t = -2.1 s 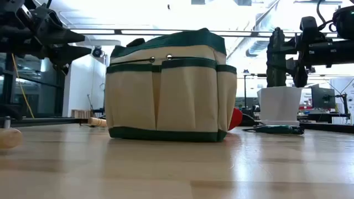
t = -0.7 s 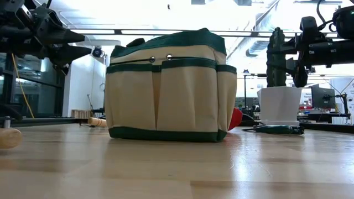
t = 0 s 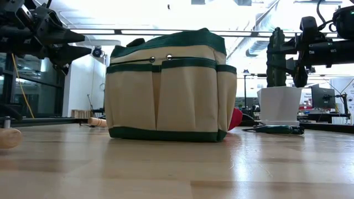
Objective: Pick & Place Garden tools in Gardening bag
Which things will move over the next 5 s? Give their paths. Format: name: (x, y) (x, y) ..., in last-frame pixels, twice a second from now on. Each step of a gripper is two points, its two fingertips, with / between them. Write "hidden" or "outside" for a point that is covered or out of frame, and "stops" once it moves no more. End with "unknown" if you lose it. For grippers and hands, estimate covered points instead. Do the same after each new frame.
robot's right gripper: (266, 54)/(266, 64) (266, 54)/(266, 64) (266, 54)/(266, 64) (266, 54)/(266, 64) (266, 54)/(266, 64) (266, 51)/(266, 63) (267, 48)/(266, 61) (270, 50)/(269, 63) (272, 76)/(278, 85) (264, 94)/(273, 101) (255, 110)/(265, 114)

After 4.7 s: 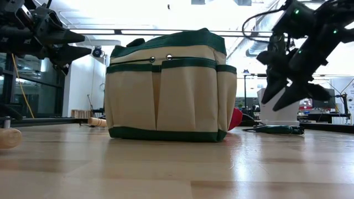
green-handled pruning shears: (275, 129) (275, 129) (275, 129) (275, 129) (275, 129) (276, 129) (276, 129) (277, 130) (269, 127) (257, 119) (256, 94)
robot's right gripper: (262, 107)/(272, 113) (257, 114)/(267, 115) (258, 127)/(269, 127) (256, 125)/(266, 125) (257, 127)/(267, 126) (260, 128)/(264, 128) (262, 128)/(263, 128) (264, 126)/(264, 126) (262, 100)/(262, 100) (272, 72)/(272, 72) (267, 33)/(267, 33)

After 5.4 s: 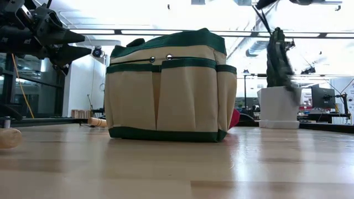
green-handled pruning shears: (284, 67) (238, 38) (264, 11) (248, 17) (230, 20) (216, 22) (214, 20) (211, 17) (210, 25) (210, 32) (211, 35)
beige and green gardening bag: (171, 88) (171, 88) (171, 88) (170, 88) (163, 87) (158, 87) stops
robot's right gripper: (256, 6)/(256, 6) outside outside outside outside outside outside outside outside outside outside

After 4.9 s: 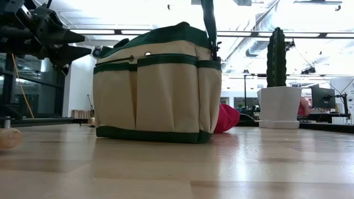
green-handled pruning shears: (211, 35) (211, 35) (209, 40) (201, 44) (193, 49) (195, 48) (193, 49) (196, 48) (199, 48) (197, 48) (196, 48)
beige and green gardening bag: (158, 87) (158, 87) (157, 86) (150, 86) (143, 85) stops

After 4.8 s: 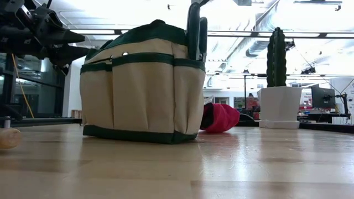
robot's right gripper: outside outside outside outside outside (262, 7)/(265, 26) outside outside outside (190, 8)/(190, 8) (185, 8)/(185, 8)

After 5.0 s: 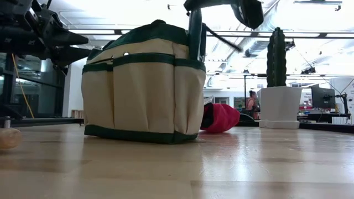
green-handled pruning shears: (196, 53) (196, 53) (196, 53) (193, 57) (190, 61) (189, 62) (189, 65) (190, 70) stops
robot's left gripper: (92, 52)/(87, 42) (92, 53)/(87, 42) (91, 52)/(87, 42) (91, 52)/(87, 42) (91, 52)/(87, 42) (91, 52)/(87, 41) (91, 52)/(87, 41) (91, 52)/(86, 41) (91, 51)/(86, 38) (91, 28)/(85, 15) (93, 31)/(90, 19)
robot's right gripper: (185, 8)/(185, 8) outside (211, 6)/(211, 6) (197, 38)/(197, 38) (192, 48)/(192, 48) (198, 50)/(198, 51) (196, 61)/(196, 61) (199, 67)/(200, 67) (220, 57)/(221, 57) (246, 9)/(246, 9) (262, 11)/(262, 11)

